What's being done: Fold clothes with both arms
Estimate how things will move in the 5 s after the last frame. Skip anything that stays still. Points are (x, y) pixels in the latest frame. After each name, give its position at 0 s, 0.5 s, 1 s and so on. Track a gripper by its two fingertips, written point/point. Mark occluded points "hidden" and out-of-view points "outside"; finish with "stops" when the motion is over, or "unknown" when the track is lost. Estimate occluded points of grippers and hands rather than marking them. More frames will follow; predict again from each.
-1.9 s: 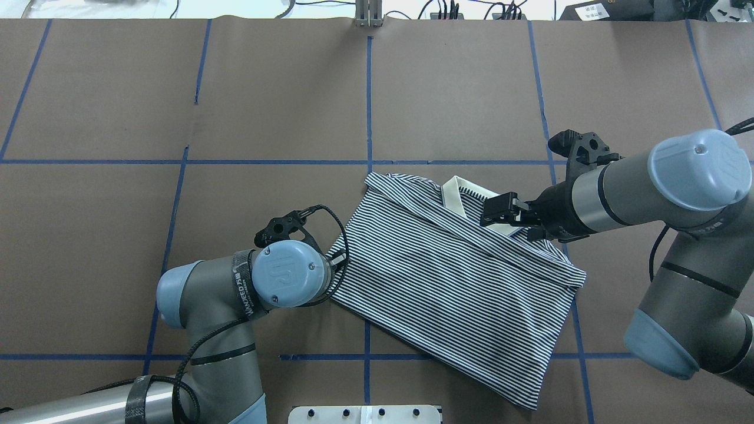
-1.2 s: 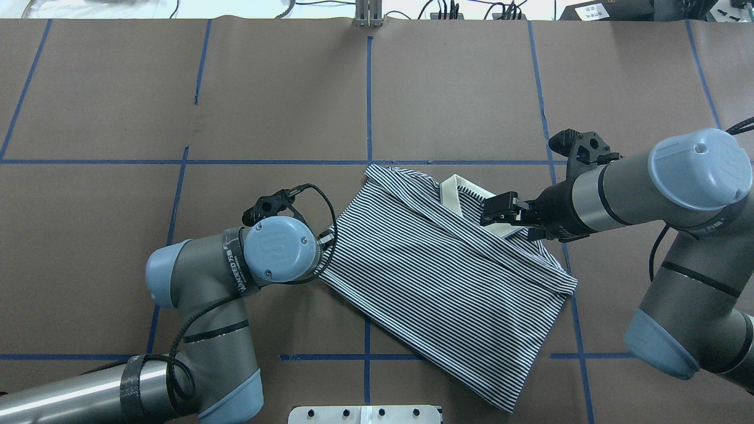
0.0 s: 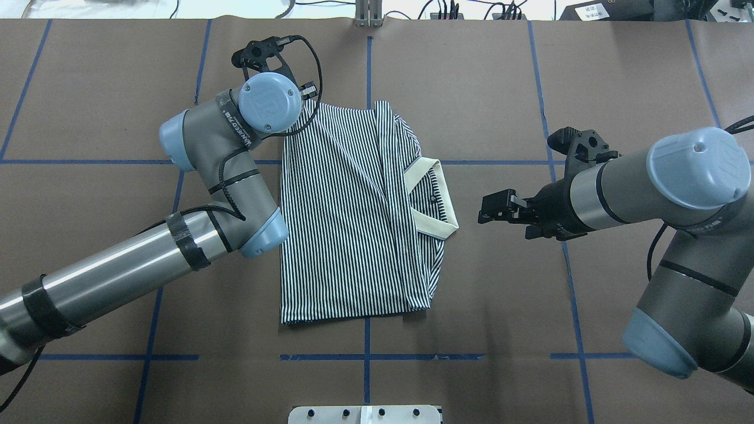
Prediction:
robot's left gripper: (289, 101)/(290, 100) (298, 82)/(311, 77) (277, 74)/(316, 64) (270, 103)/(311, 92) (252, 148)/(298, 139) (242, 157)/(289, 148) (239, 158)/(286, 150) (240, 160)/(287, 152) (241, 163)/(288, 155) stops
robot's right gripper: (480, 218)/(524, 232) (482, 215)/(525, 229) (481, 214)/(524, 228) (454, 217)/(501, 227) (403, 227)/(450, 233) (378, 265)/(423, 266) (381, 282)/(424, 279) (382, 284)/(426, 279) (388, 285)/(432, 281) (396, 281)/(440, 275) (417, 275)/(460, 268)

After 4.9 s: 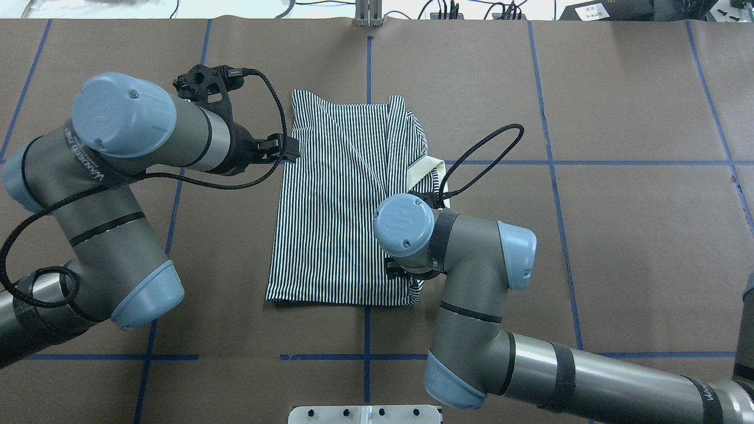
robot's right gripper: (410, 275)/(454, 269) (453, 274)/(497, 265) (426, 260)/(471, 249) (397, 260)/(440, 248) (401, 266)/(443, 254) (412, 264)/(454, 252) (455, 253)/(497, 239) (462, 223)/(505, 208) (406, 192)/(445, 179) (400, 189)/(439, 175) (429, 173)/(467, 157)

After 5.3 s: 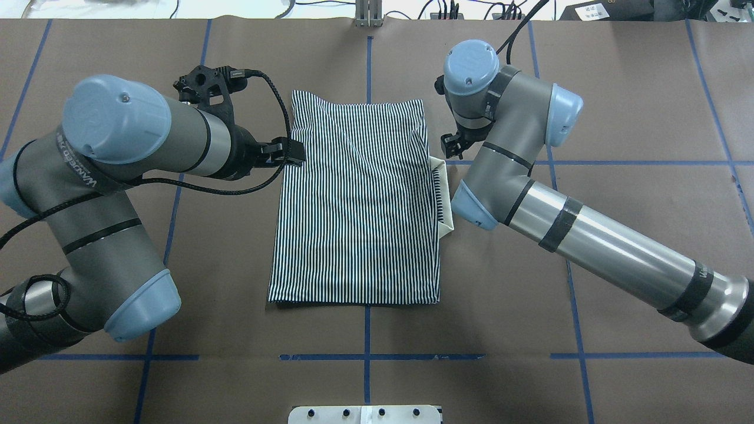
robot's left gripper: (250, 168)/(298, 160) (243, 182)/(290, 172) (256, 262)/(299, 242) (260, 300)/(301, 277) (258, 299)/(297, 277) (266, 296)/(290, 282) (277, 293)/(278, 292) (278, 292)/(280, 291) (279, 288)/(280, 287) stops
robot's right gripper: (459, 156)/(496, 138) (443, 136)/(483, 121) (428, 155)/(472, 148) (427, 162)/(472, 156) (428, 163)/(473, 157) (429, 164)/(474, 158) (430, 165)/(475, 158) (426, 178)/(471, 174) (392, 230)/(436, 247) (381, 258)/(414, 291) (383, 268)/(411, 304)

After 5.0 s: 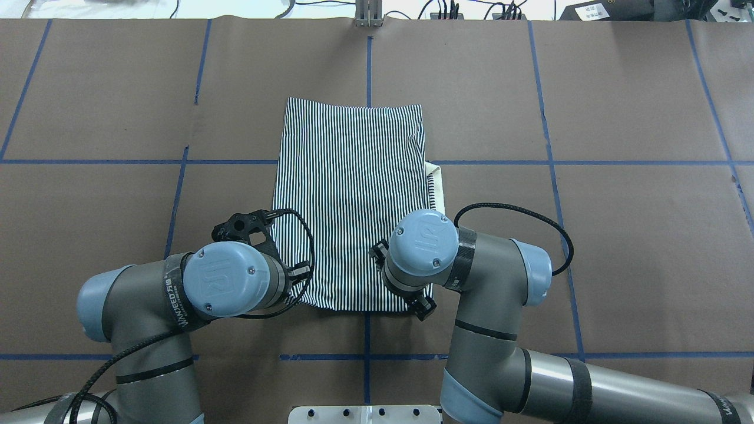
striped shirt with white collar: (353, 208) (353, 208) (353, 208) (354, 209) (355, 210) (356, 211) (356, 215) (355, 223) (353, 228) (350, 233) (350, 226)
robot's left gripper: (283, 283)/(284, 283) (282, 282)/(284, 281) (282, 281)/(284, 280) (282, 281)/(284, 280) (282, 281)/(284, 280) (284, 281)/(286, 280) (285, 282)/(286, 281) (292, 318)/(293, 317) (290, 337)/(292, 336) (286, 303)/(288, 302) (294, 290)/(296, 289)
robot's right gripper: (383, 269)/(411, 305) (382, 277)/(408, 314) (381, 276)/(407, 313) (384, 278)/(408, 312) (391, 288)/(403, 304) (394, 293)/(397, 297) (394, 294)/(395, 296) (402, 317)/(405, 320) (401, 322)/(404, 324) (402, 280)/(404, 282) (399, 271)/(401, 274)

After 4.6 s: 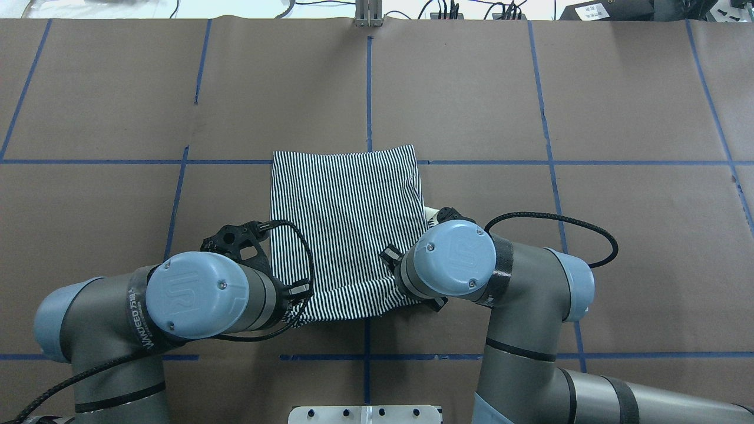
striped shirt with white collar: (350, 234) (350, 224) (351, 210) (356, 189) (356, 188) (356, 187) (356, 187) (356, 187) (356, 187) stops
robot's left gripper: (288, 301)/(290, 300) (292, 282)/(294, 281) (285, 197)/(288, 196) (232, 121)/(264, 109) (228, 120)/(269, 105) (259, 164)/(296, 152) (267, 169)/(292, 160) (273, 166)/(291, 160) (280, 163)/(293, 158) (278, 149)/(279, 148) (270, 137)/(270, 137)
robot's right gripper: (401, 276)/(403, 279) (399, 266)/(401, 268) (383, 184)/(385, 186) (385, 108)/(401, 122) (391, 83)/(423, 110) (422, 59)/(456, 85) (433, 52)/(468, 79) (436, 52)/(471, 78) stops

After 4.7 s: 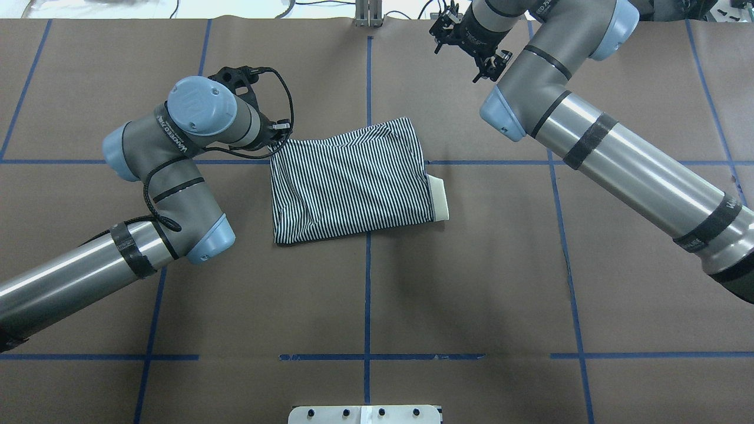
robot's left gripper: (272, 140)/(273, 140) (268, 136)/(269, 136) (228, 111)/(263, 104) (131, 61)/(175, 61) outside/(1, 49) outside outside outside outside stops
robot's right gripper: (439, 52)/(474, 79) (442, 52)/(477, 78) (472, 41)/(509, 65) (586, 41)/(627, 56) outside outside outside outside outside outside outside

